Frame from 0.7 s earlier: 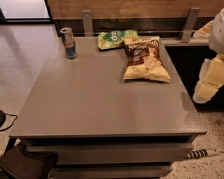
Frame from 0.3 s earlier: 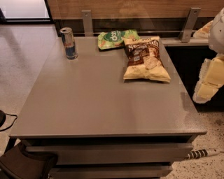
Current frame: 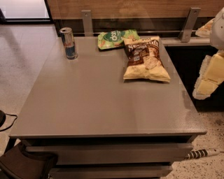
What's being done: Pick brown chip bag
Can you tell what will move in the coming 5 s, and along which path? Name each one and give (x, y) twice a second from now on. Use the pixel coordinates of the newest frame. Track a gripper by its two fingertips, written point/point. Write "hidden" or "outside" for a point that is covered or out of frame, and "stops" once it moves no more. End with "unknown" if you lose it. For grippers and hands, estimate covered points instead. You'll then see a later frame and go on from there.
robot gripper with yellow fingers: (197, 97)/(196, 34) (181, 76)/(199, 30) (165, 64)/(192, 32) (147, 56)/(180, 35) (141, 51)/(175, 36) (137, 51)/(171, 36) (128, 54)/(161, 41) (126, 62)/(160, 49) (128, 63)/(157, 53) (131, 63)/(154, 54) (131, 62)/(153, 54)

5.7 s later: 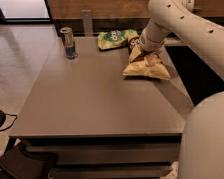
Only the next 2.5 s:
brown chip bag: (146, 57) (146, 57) (146, 57) (146, 57) (150, 50) (154, 43)
robot gripper with yellow fingers: (131, 62)/(153, 54) (131, 62)/(153, 54) (131, 62)/(153, 54) (132, 62)/(153, 54) (136, 54)/(157, 47) (140, 47)/(161, 41)

